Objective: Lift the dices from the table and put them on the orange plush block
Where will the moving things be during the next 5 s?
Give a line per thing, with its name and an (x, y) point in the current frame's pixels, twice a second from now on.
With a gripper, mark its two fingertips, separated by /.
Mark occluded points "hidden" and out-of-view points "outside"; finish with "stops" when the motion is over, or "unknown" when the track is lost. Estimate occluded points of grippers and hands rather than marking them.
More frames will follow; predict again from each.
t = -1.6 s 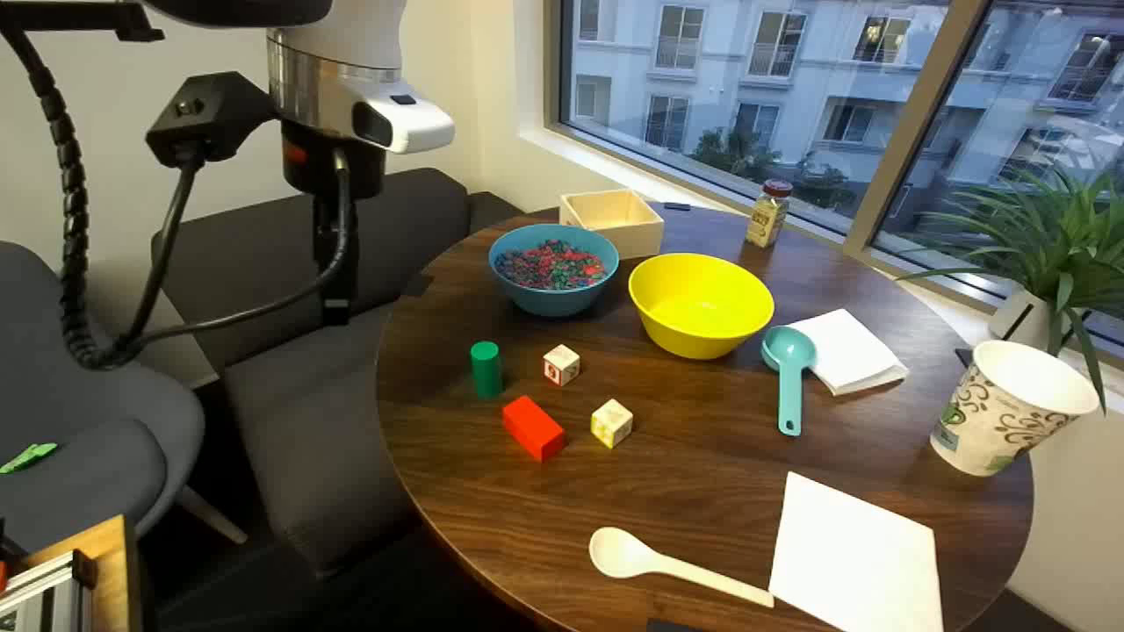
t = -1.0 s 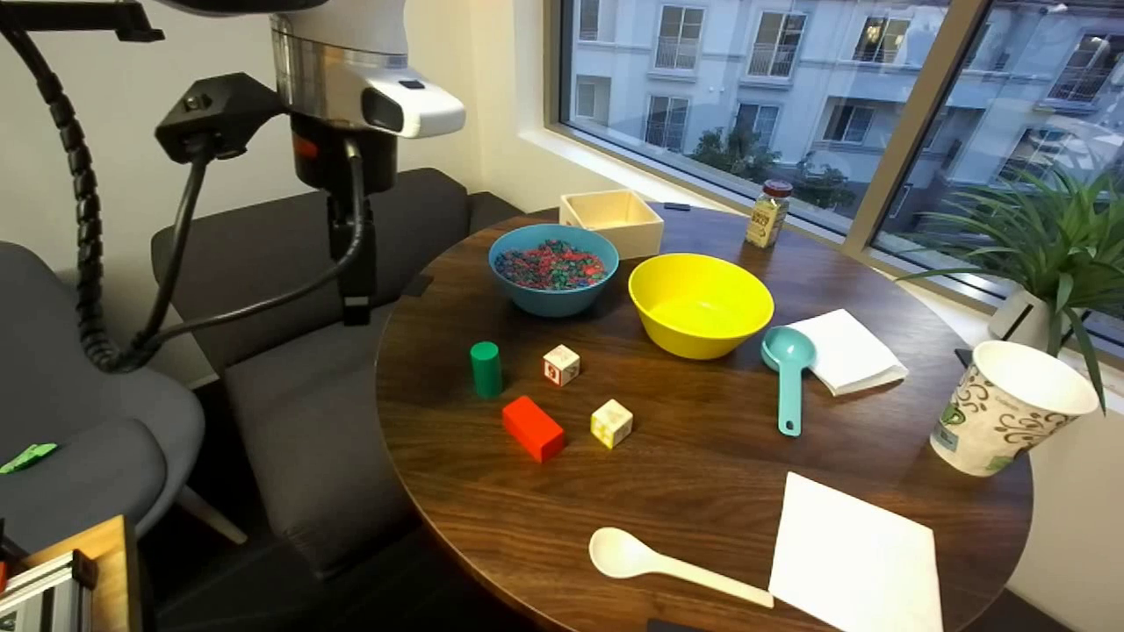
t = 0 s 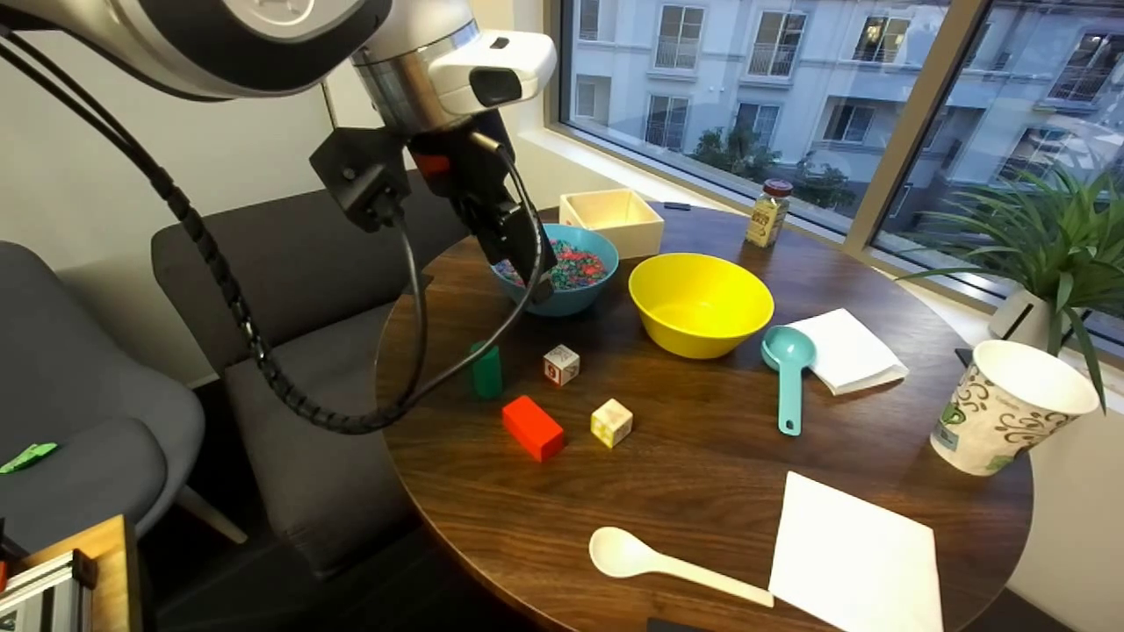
white die with red markings: (560, 365) (560, 365) (560, 365) (560, 365) (560, 365) (559, 364) (555, 357) (551, 342) (539, 348) (518, 372) (516, 384)
gripper: (544, 297)/(502, 263) (553, 314)/(508, 278) (563, 337)/(513, 296) (568, 354)/(516, 314) (571, 365)/(518, 327) (570, 372)/(529, 342) (564, 373)/(545, 358) (565, 353)/(545, 340) (538, 347)/(516, 334) (524, 379)/(502, 364) (519, 405)/(498, 388)

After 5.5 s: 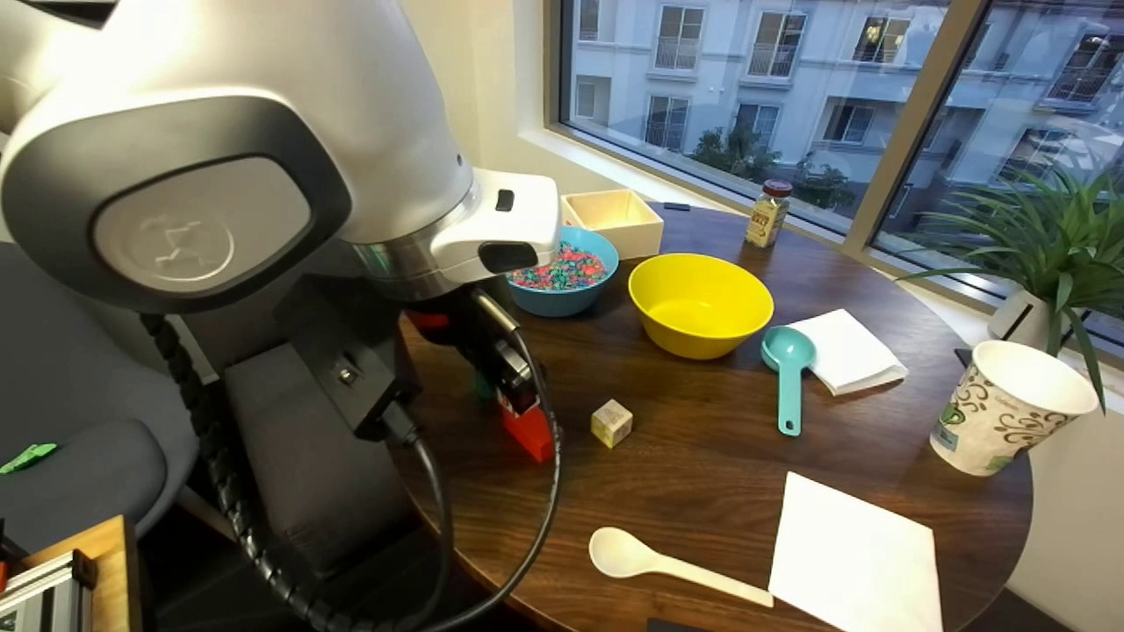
gripper: (524, 404)/(504, 386) (523, 404)/(504, 385) (526, 407)/(506, 388) (528, 406)/(509, 388) (530, 408)/(509, 390) (533, 407)/(512, 390) (534, 405)/(512, 389) (534, 408)/(511, 392) (529, 413)/(506, 396) (539, 418)/(501, 390) (593, 416)/(527, 365)

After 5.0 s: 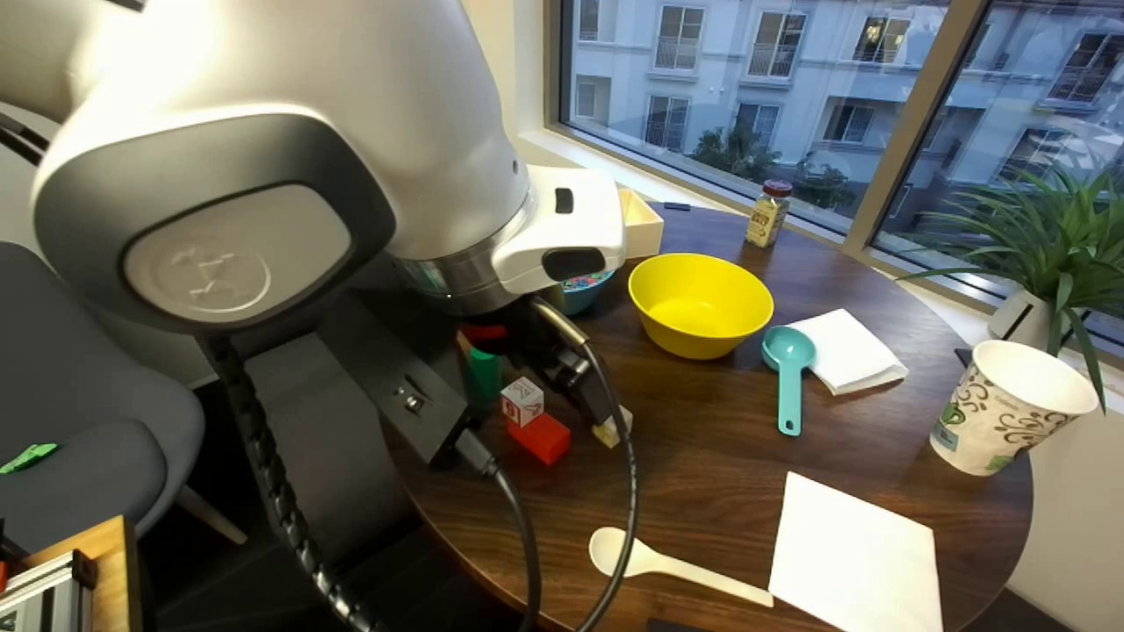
white die with yellow markings: (611, 423) (611, 423) hidden (611, 423) (611, 423) (616, 425) (619, 423) (622, 421) (619, 418) (603, 412) (587, 405)
gripper: (593, 416)/(527, 365) (598, 416)/(531, 365) (618, 442)/(551, 387) (645, 453)/(579, 396) (646, 441)/(597, 399) (636, 432)/(604, 406) (637, 428)/(608, 405) (638, 425)/(615, 407) (641, 418)/(618, 400) (636, 401)/(611, 384) (611, 398)/(586, 381)

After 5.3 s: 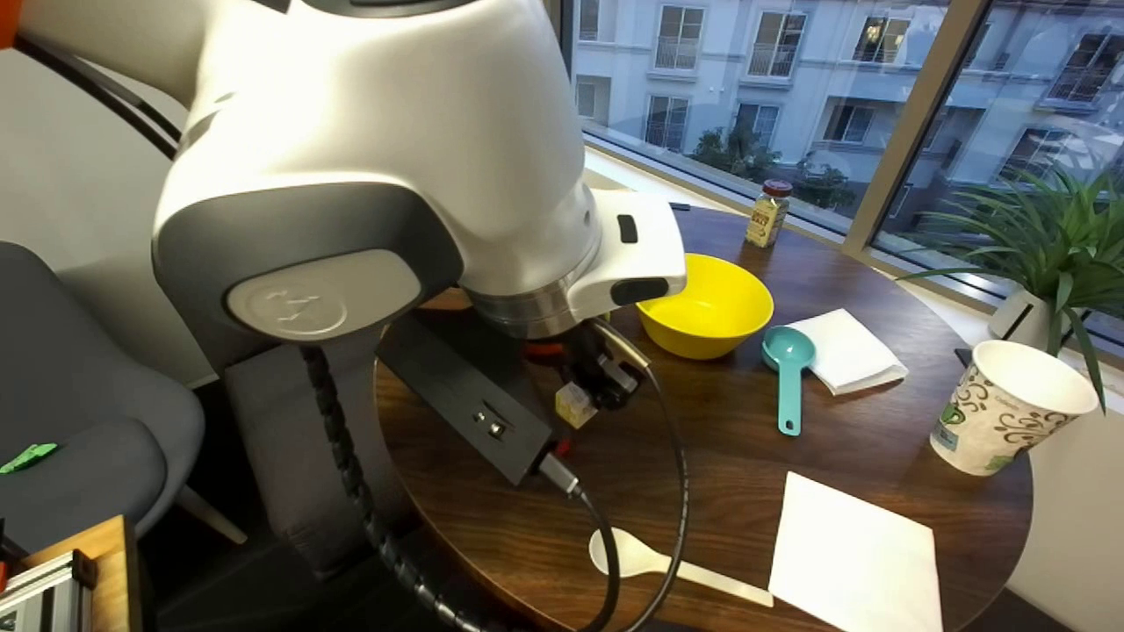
white die with yellow markings: (578, 402) (559, 417) (555, 425) (553, 425) (551, 425) stops
gripper: (599, 399)/(574, 382) (584, 412)/(559, 394) (579, 422)/(554, 403) (578, 420)/(553, 401) (576, 421)/(552, 402) (575, 422)/(550, 403) stops

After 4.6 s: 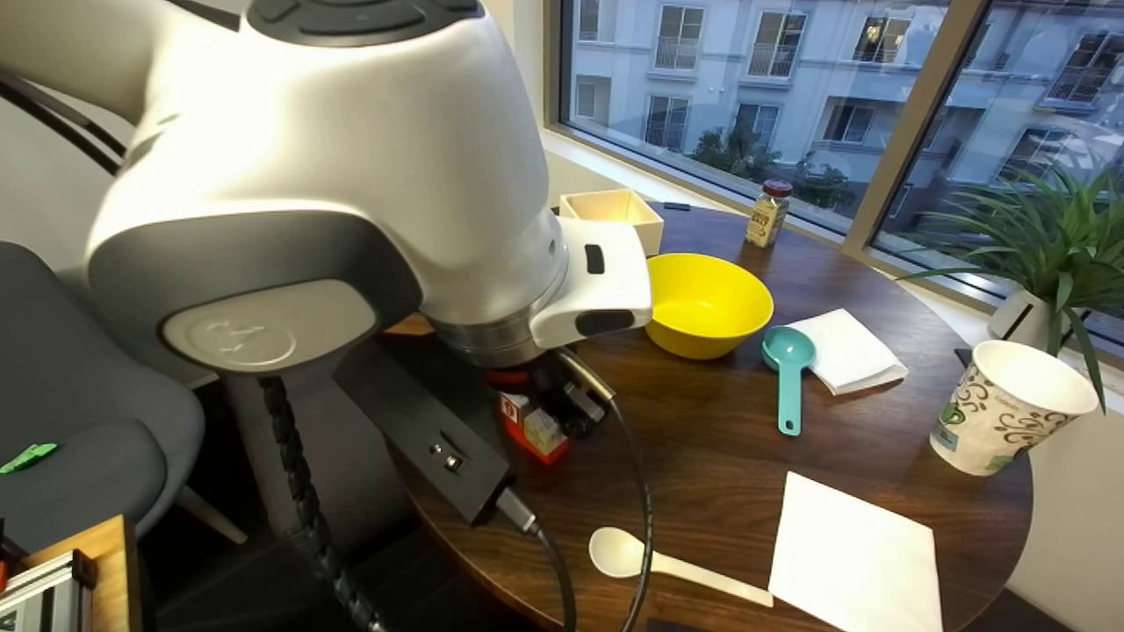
gripper: (569, 425)/(545, 407) (569, 425)/(545, 407) (569, 426)/(545, 407) (570, 427)/(546, 408) (570, 427)/(546, 408) (569, 426)/(545, 407) (574, 426)/(541, 400) (575, 420)/(544, 397) (594, 414)/(532, 371) (572, 404)/(499, 350) (565, 394)/(491, 339)

